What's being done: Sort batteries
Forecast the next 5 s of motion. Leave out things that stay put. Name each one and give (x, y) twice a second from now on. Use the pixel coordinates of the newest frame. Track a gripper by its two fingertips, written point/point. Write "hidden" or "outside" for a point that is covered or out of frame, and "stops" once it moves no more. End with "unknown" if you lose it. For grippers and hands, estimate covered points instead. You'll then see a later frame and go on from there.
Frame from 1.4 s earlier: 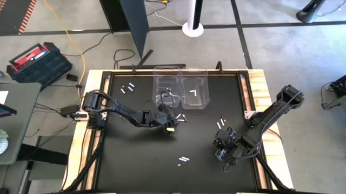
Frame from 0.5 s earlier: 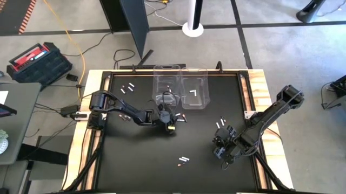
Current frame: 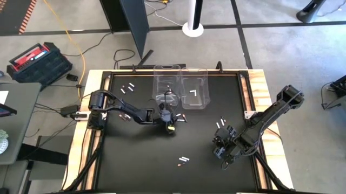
white battery: (178, 115) (177, 116) (177, 117) (177, 114) (183, 91) (191, 91) (196, 94) hidden hidden (194, 94) (194, 94)
left gripper: (176, 114)/(177, 117) (175, 115)/(177, 118) (175, 117)/(176, 119) (176, 113)/(177, 116) (180, 91)/(181, 93) (189, 90)/(190, 93) (194, 93)/(195, 96) (193, 93)/(195, 97) (193, 91)/(196, 96) (192, 86)/(195, 93) (181, 90)/(181, 98)

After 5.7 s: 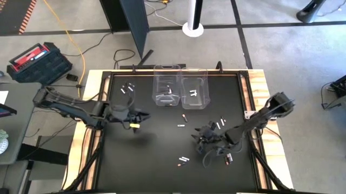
black and copper battery: (185, 118) (185, 118) (185, 117) (187, 123) (186, 119) (181, 103) hidden hidden hidden hidden (165, 86)
left gripper: (150, 113)/(150, 117) (140, 115)/(141, 119) (138, 114)/(139, 117) (138, 112)/(139, 115) stops
right gripper: (191, 135)/(195, 129) (184, 126)/(189, 120) (184, 120)/(189, 117) (186, 125)/(190, 122) (186, 121)/(188, 119) (182, 105)/(184, 103) (174, 99)/(177, 98) (167, 94)/(170, 92) (163, 90)/(165, 89) (162, 90)/(167, 88) (163, 86)/(168, 83)

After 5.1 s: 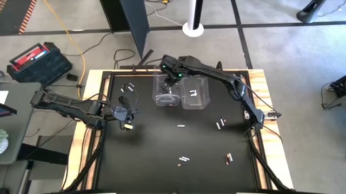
black and copper battery: (165, 86) (163, 86) (161, 87) (158, 87) stops
white battery: (181, 126) (181, 126) (181, 126) (181, 126) (180, 126) (179, 124) (179, 123) (181, 112) (186, 93) (189, 78) hidden
left gripper: (138, 109)/(139, 113) (140, 108)/(142, 113) (142, 107)/(144, 113) (143, 108)/(144, 114) (143, 108)/(144, 114) (142, 108)/(144, 114) (142, 108)/(144, 114) (142, 106)/(144, 113) (143, 104)/(145, 111) stops
right gripper: (163, 85)/(168, 81) (181, 106)/(185, 102) (200, 128)/(203, 122) (194, 133)/(197, 126) (182, 129)/(184, 123) (181, 128)/(183, 123) (180, 126)/(182, 123) (182, 114)/(184, 112) (186, 96)/(189, 94) (189, 80)/(192, 79) (185, 88)/(188, 86)

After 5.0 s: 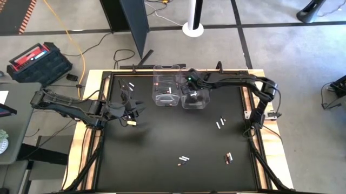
white battery: (194, 94) (194, 95) (195, 98) (198, 104) (199, 107) stops
right gripper: (185, 88)/(188, 86) (187, 92)/(190, 90) (186, 92)/(192, 89) (190, 89)/(195, 85) (199, 95)/(204, 91) (213, 113)/(218, 108) (217, 121)/(222, 118) (217, 124)/(222, 121) (216, 126)/(222, 123) stops

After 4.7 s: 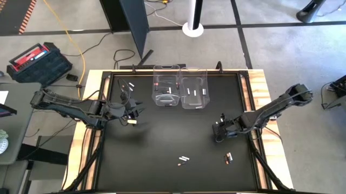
white battery: (218, 124) (218, 124) (217, 124) (213, 123) (203, 119) hidden hidden hidden hidden hidden (194, 95)
right gripper: (216, 126)/(221, 124) (216, 126)/(220, 124) (216, 126)/(219, 124) (212, 125)/(215, 123) (202, 119)/(204, 117) (197, 107)/(199, 105) (191, 95)/(194, 93) (191, 94)/(194, 92) (190, 94)/(195, 91) (196, 99)/(201, 96) (203, 106)/(207, 101)

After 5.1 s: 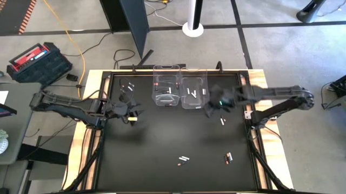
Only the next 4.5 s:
left gripper: (141, 104)/(144, 110) (136, 108)/(139, 114) (129, 112)/(134, 116) (129, 112)/(133, 116) (129, 112)/(133, 115) (130, 112)/(133, 115) (130, 112)/(132, 115) (134, 114)/(136, 117) (139, 117)/(141, 120) (144, 120)/(146, 122)
right gripper: (204, 107)/(209, 102) (195, 126)/(199, 122) (188, 141)/(190, 138) (187, 142)/(189, 139) (187, 142)/(189, 139) (187, 142)/(189, 139) (187, 142)/(189, 139) (189, 144)/(192, 141) (192, 147)/(194, 144) (195, 150)/(197, 147)

